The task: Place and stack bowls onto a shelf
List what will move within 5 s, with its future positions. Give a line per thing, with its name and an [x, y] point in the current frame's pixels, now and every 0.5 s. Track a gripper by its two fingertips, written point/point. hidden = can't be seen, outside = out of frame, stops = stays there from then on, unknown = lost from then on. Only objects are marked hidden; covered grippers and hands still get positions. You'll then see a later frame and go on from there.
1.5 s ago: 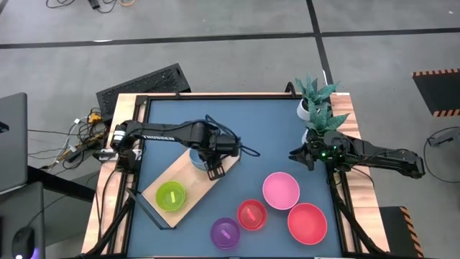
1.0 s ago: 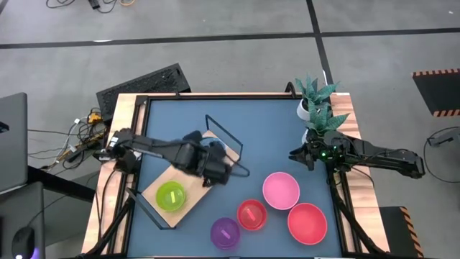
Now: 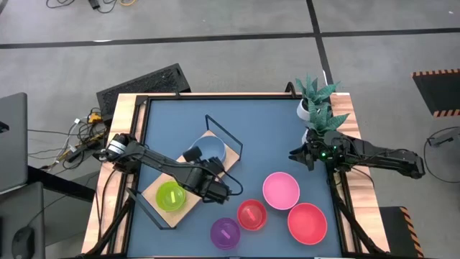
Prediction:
robot's left gripper: [208, 166]/[208, 166] [223, 158]/[223, 158] [252, 162]/[252, 164] [262, 155]/[264, 163] [268, 154]/[271, 161] [267, 156]/[270, 163] [274, 169]/[277, 175] [272, 172]/[276, 178] [268, 174]/[271, 180] [268, 179]/[271, 184] [265, 181]/[269, 186]

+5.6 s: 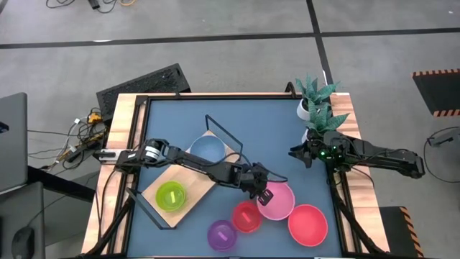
pink bowl: [275, 201] [285, 192] [285, 184] [259, 171] [224, 149] [219, 145] [213, 142] [205, 139] [202, 141] [207, 147] [207, 149]
robot's left gripper: [266, 186]/[266, 186] [271, 180]/[272, 180] [280, 169]/[280, 169] [246, 156]/[246, 156] [209, 135]/[209, 135] [209, 116]/[209, 116] [204, 116]/[204, 116] [195, 126]/[195, 126] [187, 130]/[187, 130] [192, 137]/[192, 137] [194, 140]/[194, 140]

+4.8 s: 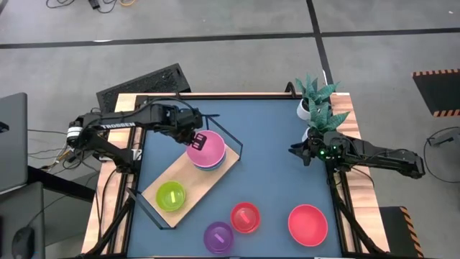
robot's left gripper: [193, 140]/[193, 140] [195, 141]/[195, 141] [193, 138]/[197, 139] [195, 131]/[201, 135] [213, 149]/[216, 156] [237, 168]/[240, 175] [247, 170]/[250, 177] [249, 167]/[252, 174] [248, 168]/[251, 175] [248, 167]/[252, 174] [248, 157]/[252, 163]
robot's right gripper: [290, 149]/[293, 146] [290, 149]/[293, 146] [290, 149]/[293, 146] [290, 149]/[293, 146] [290, 150]/[293, 146] [290, 150]/[293, 147] [290, 159]/[290, 158] [295, 152]/[295, 152] [309, 171]/[309, 171] [317, 188]/[317, 188] [313, 208]/[314, 208]

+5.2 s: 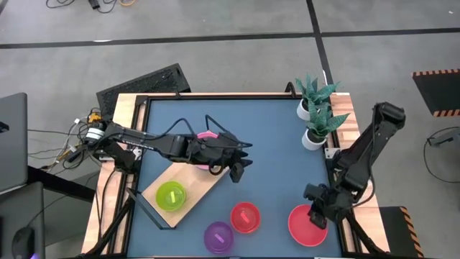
large coral red bowl: [308, 225] [305, 218] [292, 203] [281, 194] [278, 190] [275, 187] stops
robot's left gripper: [248, 155]/[252, 161] [246, 156]/[250, 162] [244, 157]/[247, 163] [243, 157]/[247, 163] [243, 154]/[247, 161] [251, 156]/[255, 162] [253, 159]/[257, 165] [261, 159]/[264, 164] [265, 158]/[268, 165] [256, 166]/[261, 174] [253, 170]/[260, 177]
robot's right gripper: [310, 215]/[310, 215] [306, 214]/[306, 213] [287, 198]/[287, 198] [268, 181]/[268, 181] [266, 175]/[266, 174] [289, 179]/[289, 178] [304, 179]/[305, 176] [304, 181]/[305, 178] [311, 159]/[310, 156] [317, 149]/[316, 146] [317, 149]/[316, 146]

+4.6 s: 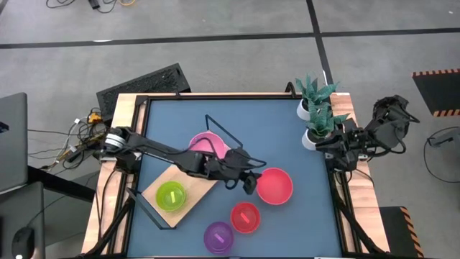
large coral red bowl: [274, 186] [274, 186] [274, 186] [274, 186] [274, 186] [274, 186] [274, 186] [274, 187] [276, 190] [283, 186] [285, 176]
robot's left gripper: [255, 167]/[261, 175] [252, 170]/[259, 176] [280, 173]/[283, 181] [285, 143]/[289, 154] [293, 158]/[298, 168] [275, 167]/[281, 175] [266, 165]/[272, 173] [263, 172]/[268, 179] [268, 176]/[268, 176] [275, 173]/[275, 173] [279, 164]/[279, 164]

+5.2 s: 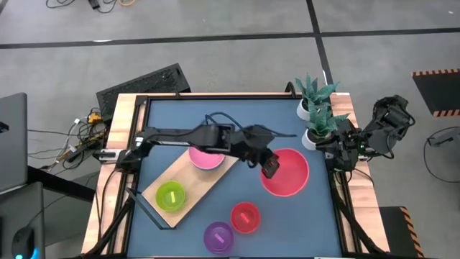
large coral red bowl: [285, 172] [243, 151] [225, 145] [213, 142] [208, 144] [207, 149] stops
robot's left gripper: [277, 157]/[277, 157] [232, 135]/[232, 135] [212, 129]/[212, 129] [194, 124]/[194, 124] [198, 134]/[198, 134] [196, 139]/[196, 140] [196, 135]/[200, 137] [194, 130]/[200, 133] [205, 132]/[205, 132] [208, 135]/[208, 135] [218, 128]/[218, 128]

